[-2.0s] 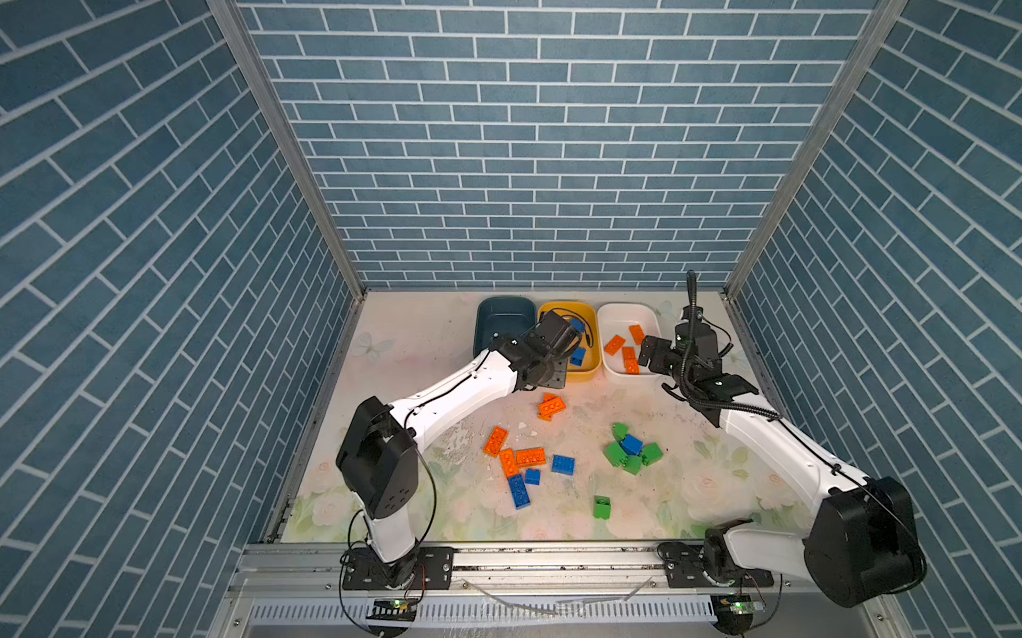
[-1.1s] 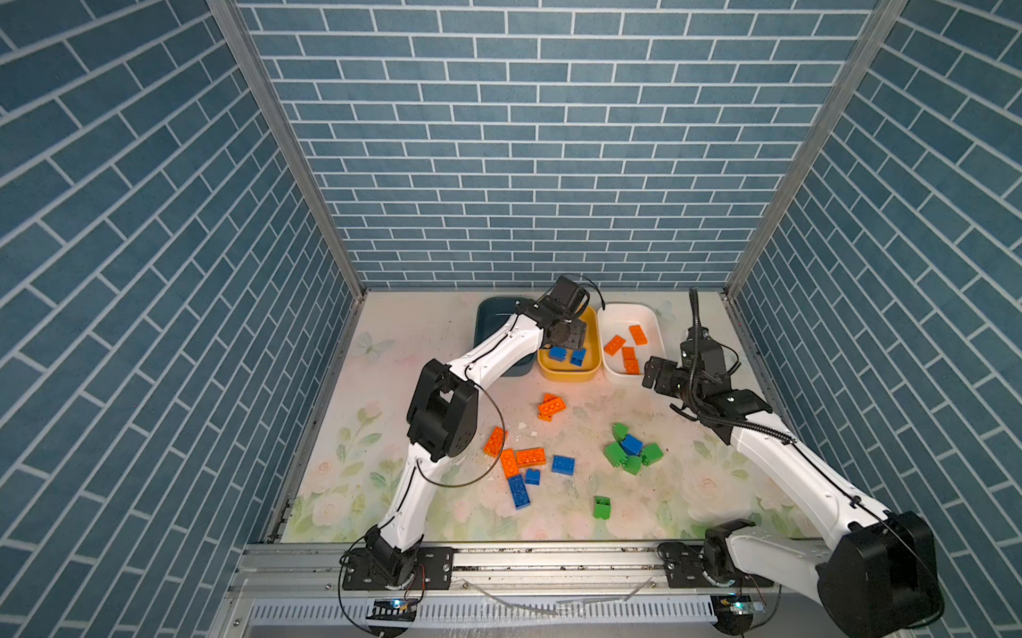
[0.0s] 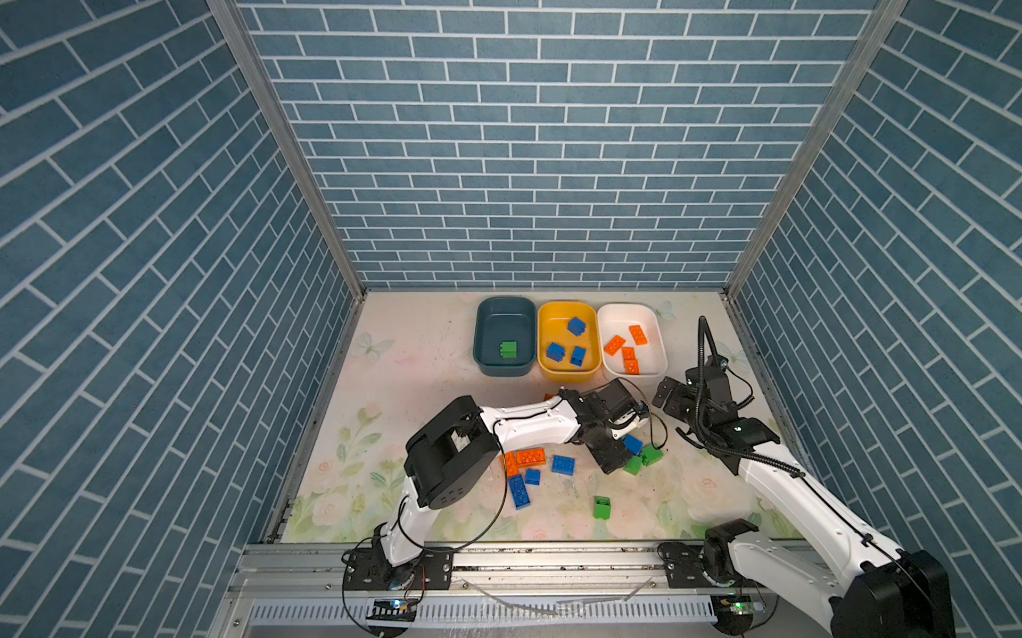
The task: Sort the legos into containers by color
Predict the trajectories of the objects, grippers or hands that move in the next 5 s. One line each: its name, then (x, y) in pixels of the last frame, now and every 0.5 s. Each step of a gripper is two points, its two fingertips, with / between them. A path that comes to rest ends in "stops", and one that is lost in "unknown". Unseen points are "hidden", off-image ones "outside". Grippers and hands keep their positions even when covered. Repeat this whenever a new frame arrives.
blue brick: (631, 445) (631, 445) (631, 445) (631, 445) (631, 445) hidden hidden hidden (591, 397) hidden hidden
robot's left gripper: (605, 438)/(624, 466) (613, 443)/(624, 461) (605, 440)/(616, 455) (571, 375)/(586, 383) (506, 328)/(522, 327) (488, 323)/(519, 318) (496, 323)/(529, 317) (498, 335)/(531, 327) (494, 343)/(527, 334) (491, 349)/(524, 339) (485, 360)/(518, 349)
robot's right gripper: (662, 385)/(700, 404) (662, 387)/(701, 405) (652, 395)/(691, 406) (633, 410)/(669, 410) (620, 430)/(652, 416) (624, 454)/(644, 434) (625, 455)/(638, 437) (624, 454)/(631, 442) (602, 438)/(608, 429) (570, 362)/(580, 357) (553, 317)/(569, 313)

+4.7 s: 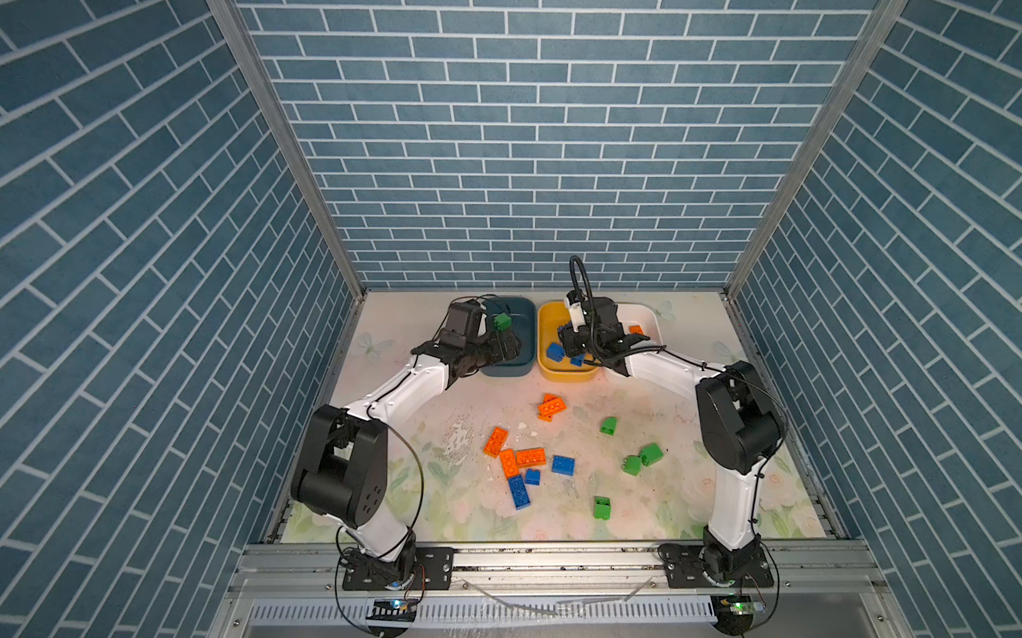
orange brick: (552, 408) (552, 408) (552, 408) (552, 408) (551, 410) (550, 407) (556, 392) (628, 335) (646, 339) (646, 355) (645, 364)
robot's left gripper: (487, 354)/(520, 343) (484, 358)/(517, 346) (485, 358)/(518, 346) (483, 364)/(516, 352) (479, 365)/(513, 353) (479, 365)/(512, 354) (479, 365)/(512, 354) (498, 371)/(532, 362) (520, 385)/(555, 376) stops
robot's right gripper: (560, 334)/(570, 331) (550, 323)/(572, 317) (553, 359)/(579, 349) (561, 422)/(567, 395) (553, 427)/(551, 400) (552, 414)/(550, 401) (557, 404)/(557, 390) (624, 336)/(635, 331) (644, 345)/(657, 343) (642, 353)/(659, 350) (617, 348)/(644, 341)

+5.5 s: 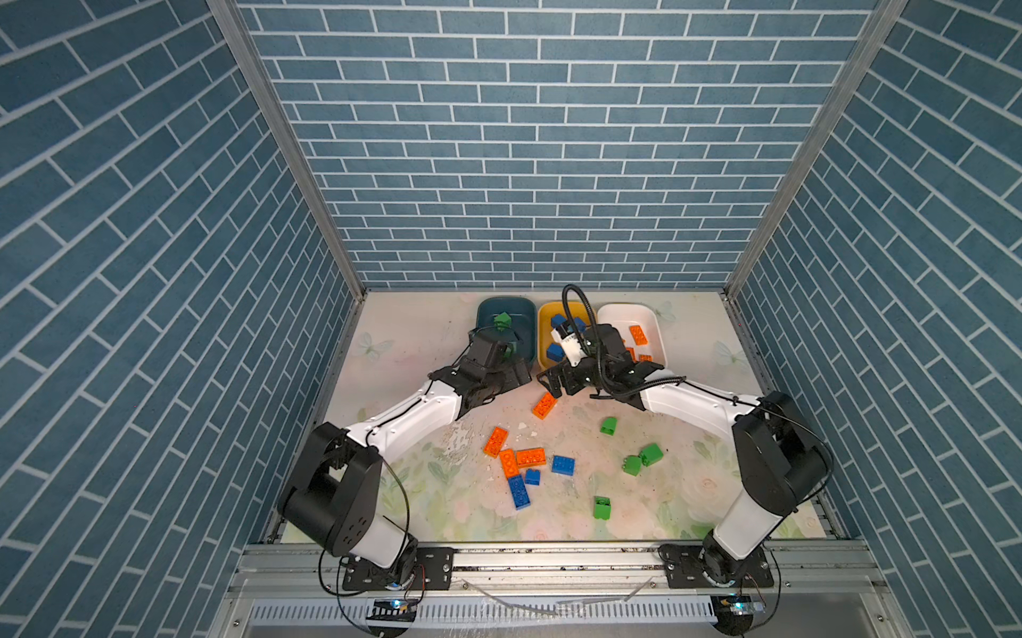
orange brick: (545, 405) (545, 405) hidden hidden hidden hidden hidden hidden (615, 325) stops
robot's left gripper: (492, 383)/(527, 368) (461, 394)/(495, 374) (462, 395)/(496, 376) (463, 394)/(497, 376) (497, 370)/(536, 374) (544, 401)/(565, 439) (558, 449)/(558, 492) (563, 454)/(561, 486) (566, 458)/(564, 485) (572, 460)/(571, 476) (567, 450)/(567, 464)
robot's right gripper: (539, 376)/(567, 360) (533, 419)/(557, 394) (531, 416)/(548, 395) (536, 410)/(552, 391) (589, 352)/(612, 343) (619, 339)/(642, 337) (613, 318)/(636, 317) (617, 315)/(652, 317) (641, 347)/(679, 351) (649, 358)/(688, 364) (650, 359)/(689, 366)

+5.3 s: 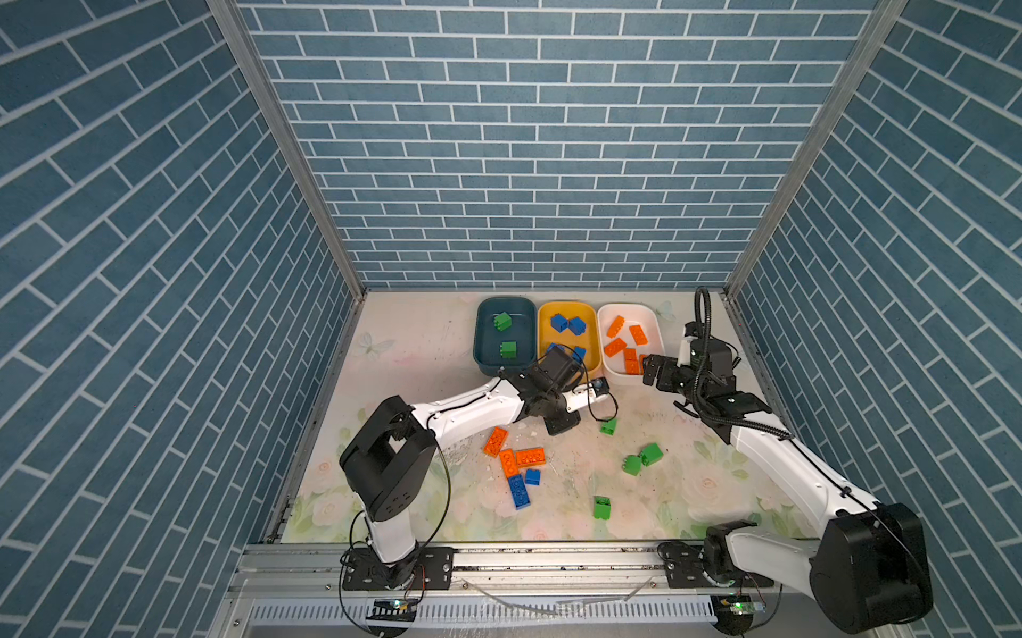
small green brick: (608, 426) (608, 426) (608, 426) (608, 426) (608, 426) (608, 426) hidden hidden hidden hidden (502, 353)
robot's left gripper: (573, 410)/(577, 423) (570, 336)/(581, 344) (563, 317)/(578, 323) (545, 316)/(580, 327) (551, 351)/(588, 365) (587, 407)/(616, 421) (599, 423)/(616, 433) (596, 427)/(607, 435) (556, 408)/(568, 413) (505, 349)/(518, 350) (490, 332)/(518, 332)
robot's right gripper: (644, 360)/(682, 366) (641, 362)/(678, 369) (642, 367)/(680, 374) (637, 377)/(673, 384) (645, 405)/(682, 418) (656, 402)/(694, 418) (657, 402)/(695, 418) (648, 405)/(684, 419) (619, 409)/(655, 416) (582, 427)/(613, 423) (545, 451)/(558, 427)

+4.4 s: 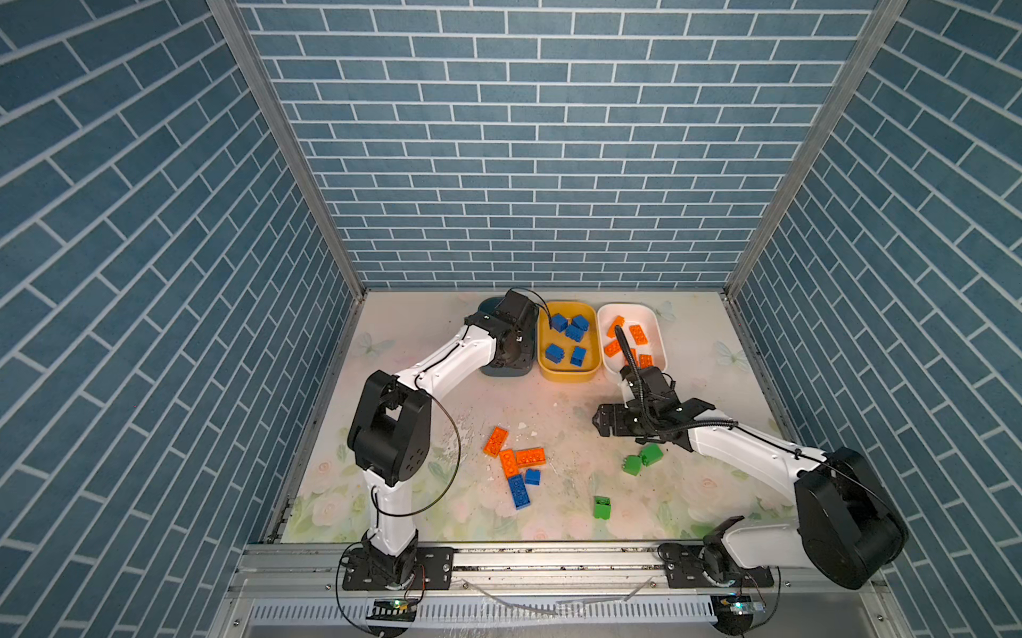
orange brick: (530, 458) (530, 458) (530, 458) (530, 457) (529, 455) (544, 439) (598, 378) (638, 339) (632, 335) stops
robot's left gripper: (509, 358)/(522, 360) (492, 334)/(517, 334) (472, 343)/(507, 339) (448, 353)/(488, 346) (440, 376)/(480, 368) (443, 376)/(482, 368) (455, 380)/(494, 373) (461, 385)/(500, 380) (473, 412)/(510, 411) (494, 435)/(517, 442) (493, 436)/(508, 441)
robot's right gripper: (594, 421)/(627, 421) (549, 449)/(566, 429) (546, 469)/(547, 443) (538, 468)/(534, 444) (537, 463)/(533, 450) (549, 459)/(546, 446) (597, 387)/(605, 378) (631, 354)/(643, 352) (618, 331)/(650, 330) (637, 326)/(676, 329) (639, 334)/(678, 337)

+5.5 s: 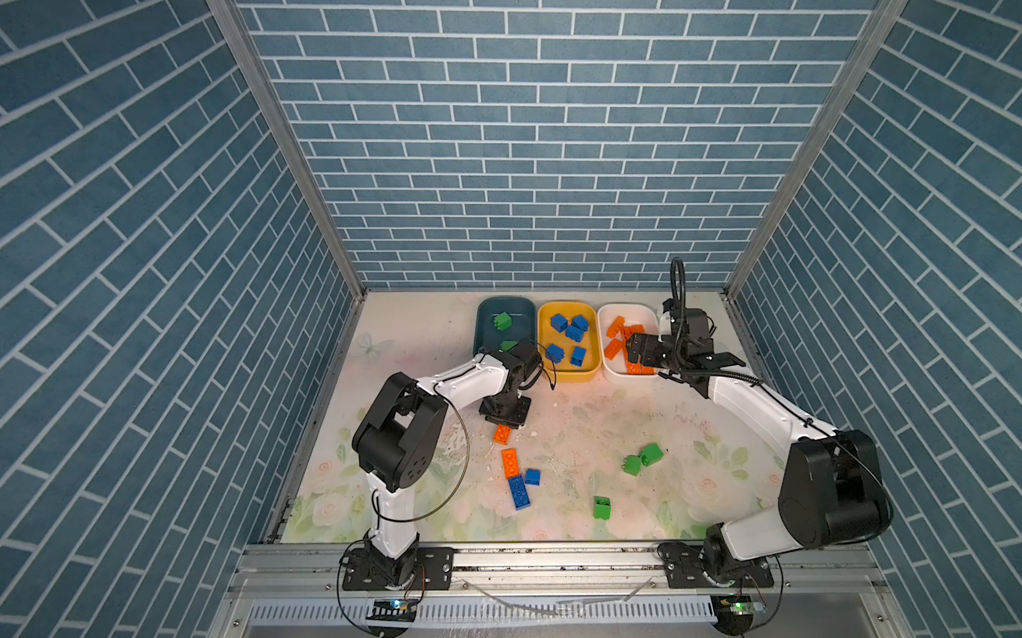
orange brick: (503, 429) (549, 367) (563, 357) (570, 359) (610, 349) (622, 348) stops
robot's left gripper: (502, 423)/(514, 427) (546, 356)/(559, 354) (558, 345)/(570, 340) (559, 347)/(573, 342) (532, 364)/(569, 360) (513, 407)/(552, 415) (520, 472)/(550, 480) (525, 472)/(545, 479) (527, 476)/(541, 481) (545, 438)/(558, 443) (566, 361)/(579, 364)
robot's right gripper: (626, 343)/(660, 348) (577, 368)/(602, 364) (553, 368)/(568, 363) (560, 354)/(565, 353) (606, 349)/(613, 348) (621, 350)/(629, 350) (611, 347)/(647, 349) (614, 345)/(650, 347) (615, 345)/(650, 348) (616, 355)/(652, 358) (620, 363)/(655, 368)

